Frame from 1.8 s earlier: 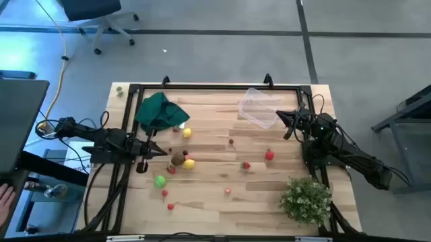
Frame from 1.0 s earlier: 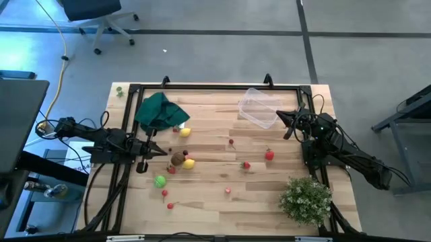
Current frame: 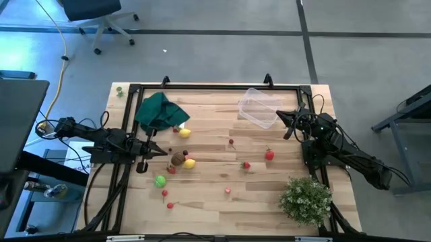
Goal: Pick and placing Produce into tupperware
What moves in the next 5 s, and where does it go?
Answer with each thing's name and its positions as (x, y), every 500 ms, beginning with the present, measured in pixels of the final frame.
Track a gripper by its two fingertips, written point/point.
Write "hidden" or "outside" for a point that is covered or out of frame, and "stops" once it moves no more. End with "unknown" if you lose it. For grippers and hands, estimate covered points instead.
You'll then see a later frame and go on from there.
clear plastic container: (260, 108) (260, 108) (260, 108) (260, 108) (260, 108) (260, 108) (260, 108) (260, 108) (254, 112) (247, 116) (236, 122)
robot's left gripper: (167, 155)/(167, 155) (167, 155)/(167, 155) (151, 131)/(151, 131) (150, 125)/(150, 125) (140, 112)/(140, 112) (153, 111)/(153, 111) (171, 127)/(171, 127) (182, 129)/(182, 129) (182, 128)/(182, 129) (182, 128)/(182, 129) (181, 132)/(181, 132)
robot's right gripper: (276, 112)/(276, 112) (276, 112)/(276, 112) (278, 109)/(278, 109) (287, 100)/(287, 100) (299, 96)/(299, 96) (271, 89)/(271, 89) (252, 92)/(252, 92) (248, 105)/(248, 105) (242, 110)/(243, 110) (229, 118)/(230, 118) (217, 129)/(217, 129)

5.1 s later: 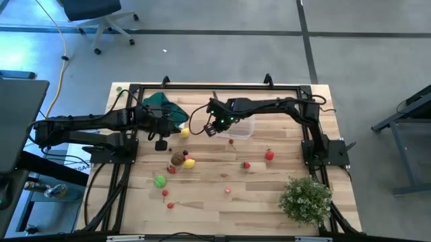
clear plastic container: (234, 124) (230, 128) (227, 130) (225, 132) (223, 134) stops
dark red cherry: (231, 142) (231, 146) (231, 147) (230, 149) (230, 152) stops
robot's right gripper: (215, 131)/(215, 131) (211, 140)/(211, 140) (206, 138)/(206, 138) (203, 134)/(203, 134) (214, 137)/(215, 136) (220, 149)/(220, 149) (220, 134)/(220, 134) (220, 128)/(220, 128) (216, 120)/(216, 120) (239, 95)/(239, 95) (269, 133)/(270, 133)

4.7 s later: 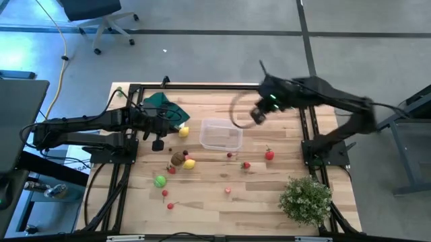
robot's left gripper: (179, 132)/(179, 132) (171, 131)/(171, 131) (168, 131)/(168, 131) (168, 128)/(168, 128) (167, 126)/(167, 126) (167, 124)/(167, 127) stops
robot's right gripper: (257, 106)/(257, 106) (272, 148)/(272, 148) (264, 152)/(264, 152) (266, 147)/(266, 147) (266, 147)/(266, 146) (265, 145)/(267, 144) (266, 146)/(267, 144) (273, 146)/(276, 145) (274, 144)/(281, 142) (269, 150)/(276, 146) (265, 155)/(272, 152)

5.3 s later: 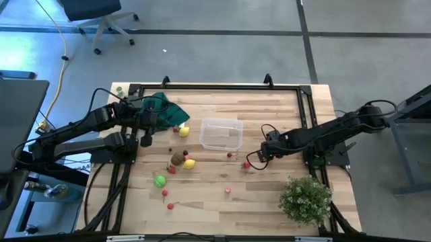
robot's right gripper: (266, 155)/(273, 153) (265, 156)/(275, 152) (262, 159)/(271, 155) (262, 158)/(271, 155) (263, 158)/(270, 156) (259, 156)/(265, 153) (240, 133)/(244, 127) (219, 124)/(223, 118) (212, 136)/(217, 132) (213, 139)/(218, 134) (212, 141)/(219, 136)

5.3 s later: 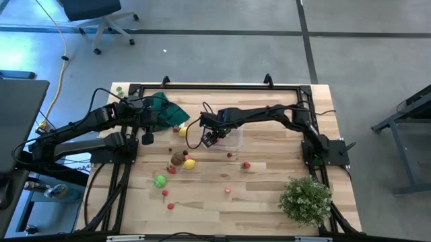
robot's right gripper: (211, 140)/(218, 135) (216, 131)/(224, 126) (240, 150)/(249, 144) (240, 166)/(244, 156) (253, 174)/(254, 164) (250, 170)/(250, 160) (250, 169)/(249, 159) (247, 171)/(246, 162) stops

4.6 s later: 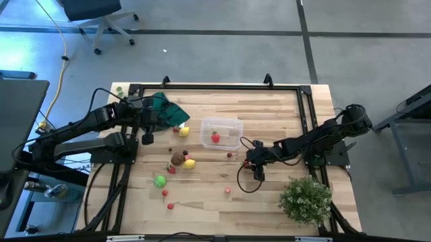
small red strawberry: (246, 166) (245, 167) (230, 156) hidden hidden hidden hidden hidden (229, 140) stops
robot's right gripper: (245, 168)/(245, 162) (243, 170)/(243, 164) (228, 158)/(229, 152) (222, 125)/(227, 122) (215, 132)/(221, 131) (219, 135)/(225, 135) (219, 137)/(224, 137) (219, 137)/(224, 136) (217, 136)/(225, 135) (217, 138)/(225, 134) (227, 162)/(235, 160)

